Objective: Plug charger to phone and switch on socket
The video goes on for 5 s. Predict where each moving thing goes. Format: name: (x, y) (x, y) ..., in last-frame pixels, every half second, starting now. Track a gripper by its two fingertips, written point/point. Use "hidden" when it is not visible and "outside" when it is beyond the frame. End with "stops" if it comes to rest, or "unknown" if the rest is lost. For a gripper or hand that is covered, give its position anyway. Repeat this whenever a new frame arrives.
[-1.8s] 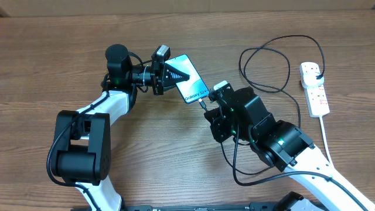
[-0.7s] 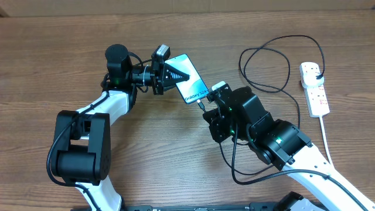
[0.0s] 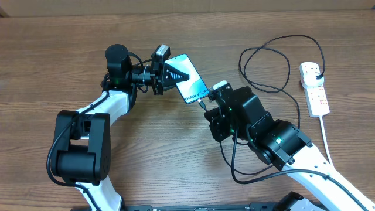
Galaxy phone with blue screen: (187, 79) (187, 79) (185, 76) (185, 73) (187, 73) (189, 72) (191, 72) (191, 73) (190, 76) (186, 73) (187, 69)
black charger cable plug: (202, 104) (202, 104) (201, 101) (202, 100) (204, 100) (206, 101) (207, 101) (207, 103) (205, 106) (202, 103) (205, 97)
robot's left gripper: (189, 78)/(189, 78) (189, 78)/(189, 78) (189, 76)/(189, 76) (190, 74)/(190, 74) (191, 73)/(191, 73) (192, 70)/(192, 70) (196, 74)/(196, 74) (199, 78)/(199, 78) (192, 76)/(192, 76) (189, 76)/(189, 76) (189, 72)/(189, 72)
robot's right gripper: (208, 114)/(208, 114) (207, 113)/(207, 113) (203, 111)/(203, 111) (203, 107)/(203, 107) (203, 105)/(203, 105) (202, 102)/(205, 101) (202, 110)/(208, 106) (204, 108)/(211, 104) (206, 113)/(212, 110) (202, 110)/(206, 107) (199, 106)/(203, 104)

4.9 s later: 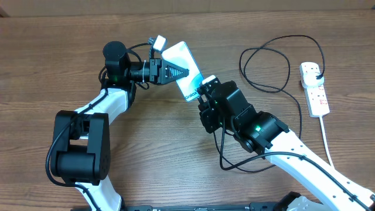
Galaxy phone with blue screen: (183, 72) (204, 58) (218, 67) (206, 94) (197, 104) (200, 107) stops
black charger cable plug: (200, 100) (224, 83) (233, 95) (208, 124) (198, 131) (201, 132) stops
robot's left gripper: (189, 73)/(189, 73) (196, 65)/(196, 65) (233, 57)/(233, 57) (198, 98)/(198, 98) (197, 107)/(201, 107) (191, 107)/(201, 107) (183, 105)/(203, 103) (139, 83)/(167, 83) (70, 107)/(116, 108) (52, 128)/(102, 130) (37, 142)/(88, 137)
robot's right gripper: (201, 105)/(202, 105) (198, 113)/(221, 101) (253, 116)/(291, 99) (229, 84)/(268, 73) (199, 69)/(231, 69) (205, 69)/(236, 74) (234, 77)/(267, 87) (324, 83)/(324, 83) (328, 93)/(328, 93) stops

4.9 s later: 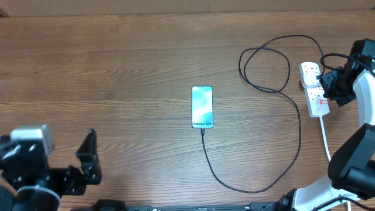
robot's left gripper: (43, 136)/(94, 133) (16, 190)/(72, 184) outside outside outside outside stops
robot's right gripper: (327, 92)/(328, 93) (326, 91)/(326, 91) (326, 90)/(326, 91) (325, 90)/(325, 91) (324, 90)/(324, 90) (324, 89)/(324, 89) (329, 86)/(329, 86) (327, 88)/(327, 88) (324, 86)/(324, 86) (321, 88)/(321, 88) (337, 68)/(337, 68)

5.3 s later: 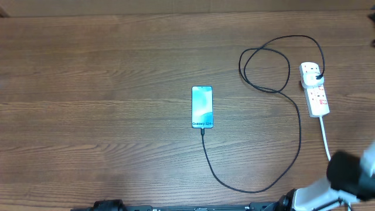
robot's left gripper: outside outside outside outside (75, 139)/(109, 131) (87, 128)/(116, 120) (93, 128)/(122, 122) stops
robot's right gripper: outside outside outside outside outside outside outside outside (371, 146)/outside (362, 113)/outside (306, 89)/(319, 109)

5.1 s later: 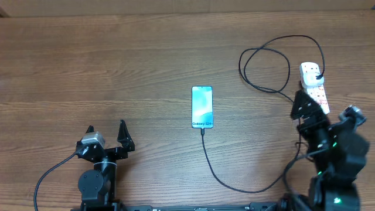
robot's right gripper: (298, 93)/(312, 110) (289, 108)/(304, 119) (284, 113)/(298, 123) (287, 112)/(304, 121) (281, 114)/(307, 119) (276, 115)/(305, 118) (272, 116)/(302, 117) stops

